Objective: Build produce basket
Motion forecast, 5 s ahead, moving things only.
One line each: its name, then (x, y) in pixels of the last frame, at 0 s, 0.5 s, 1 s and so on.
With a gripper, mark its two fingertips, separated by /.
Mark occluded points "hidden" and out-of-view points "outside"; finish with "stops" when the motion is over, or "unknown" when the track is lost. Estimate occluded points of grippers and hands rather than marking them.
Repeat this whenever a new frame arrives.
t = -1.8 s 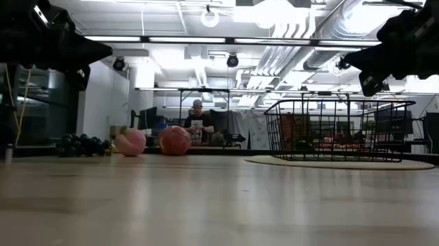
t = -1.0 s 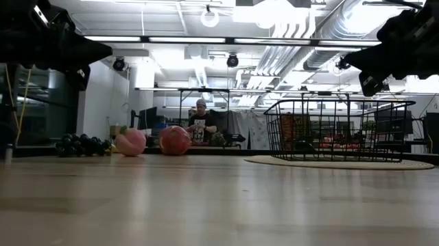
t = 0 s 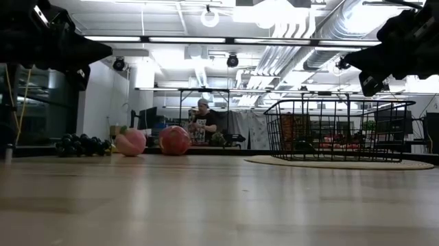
robot's left gripper: (115, 43)/(115, 43) (115, 43)/(115, 43) (115, 43)/(115, 43) (115, 43)/(115, 43) (115, 43)/(115, 43) (115, 43)/(115, 43) (115, 43)/(115, 43) (115, 43)/(115, 43) (116, 44)/(116, 44) (123, 40)/(122, 32) (132, 63)/(145, 58)

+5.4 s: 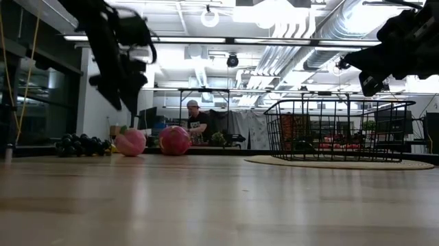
pink peach: (130, 142) (129, 142) (125, 142) (126, 136) (164, 115) (234, 87) (280, 81) (298, 114) (323, 141) (336, 143) (346, 145)
robot's left gripper: (124, 106)/(137, 109) (130, 127)/(146, 127) (125, 133)/(142, 134) (122, 133)/(134, 134) (170, 85)/(179, 78) (242, 39)/(246, 24) (280, 81)/(291, 74) (283, 83)/(296, 75) (275, 67)/(289, 55) (221, 23)/(224, 0) (161, 7)/outside

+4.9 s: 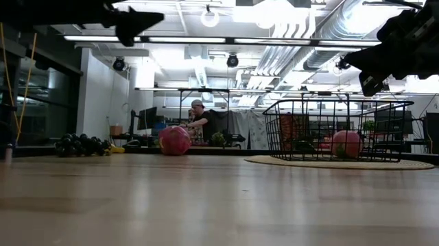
reddish-brown sweet potato: hidden hidden hidden hidden hidden hidden hidden hidden hidden (330, 56) (284, 37)
robot's left gripper: (166, 8)/outside (159, 21)/outside (157, 15)/outside (157, 18)/outside (157, 18)/outside (157, 19)/outside (157, 20)/outside (156, 26)/outside (156, 25)/outside (157, 18)/outside (158, 5)/outside
robot's right gripper: (345, 61)/(345, 61) (345, 50)/(345, 50) outside (316, 3)/(316, 4) (415, 67)/(418, 92) outside outside outside (402, 110)/(400, 112) (302, 50)/(301, 56) (277, 11)/(275, 18)

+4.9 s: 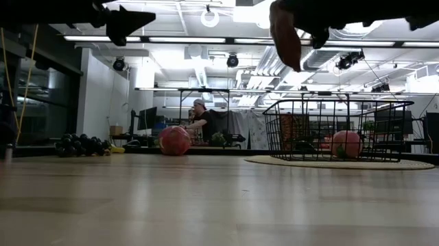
reddish-brown sweet potato: (285, 36) (279, 42) (289, 79) (296, 133) (292, 142) (287, 152) stops
robot's left gripper: (158, 7)/outside (158, 8)/outside (159, 11)/outside (158, 14)/outside (158, 14)/outside (158, 14)/outside (158, 15)/outside stops
robot's right gripper: (279, 8)/(277, 16) (273, 15)/(271, 22) (281, 71)/(286, 73) (283, 124)/(289, 126) (281, 140)/(288, 142) (280, 135)/(294, 138) (280, 76)/(287, 86) (286, 12)/(282, 30) (287, 14)/(282, 31) (303, 25)/(298, 48) outside

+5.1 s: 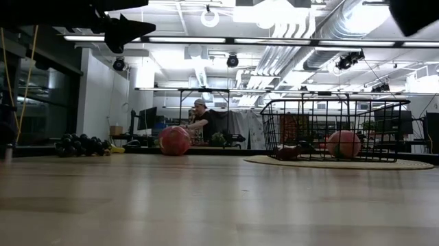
oblong red pepper: hidden hidden hidden hidden (233, 72) (239, 61) (254, 52) (293, 82) (332, 113) (356, 135) (354, 143)
robot's left gripper: (158, 18)/outside (158, 22)/outside (158, 22)/outside (158, 22)/outside (158, 21)/outside (158, 17)/outside (158, 20)/outside (158, 22)/(151, 0) (158, 23)/(151, 2) (158, 24)/(151, 3) (157, 28)/(151, 8)
robot's right gripper: outside outside outside outside (238, 55)/(239, 63) (237, 27)/(237, 39) (257, 40)/(263, 44) (322, 96)/(323, 95) (344, 122)/(340, 121) (342, 131)/(340, 128) (346, 131)/(345, 128)

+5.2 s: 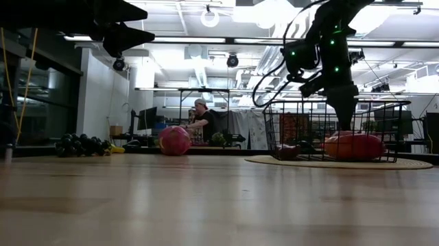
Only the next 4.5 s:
bunch of dark grapes: (82, 146) (82, 146) (82, 146) (82, 146) (82, 146) (82, 146) (82, 146) (86, 144) (96, 140) (106, 137)
robot's left gripper: (157, 28)/(151, 8) (157, 29)/(152, 9) (159, 20)/outside (159, 20)/outside (159, 20)/outside (152, 48)/(161, 37) (118, 103)/(133, 108) (96, 136)/(110, 144) (97, 136)/(106, 142) (106, 133)/(108, 135)
robot's right gripper: (346, 129)/(345, 124) (304, 79)/(308, 85) (293, 23)/(287, 43) (299, 9)/(288, 33) (297, 20)/(289, 44) (296, 23)/(289, 46) (295, 23)/(288, 46) (296, 25)/(289, 47) (297, 31)/(290, 53) (297, 31)/(290, 53)

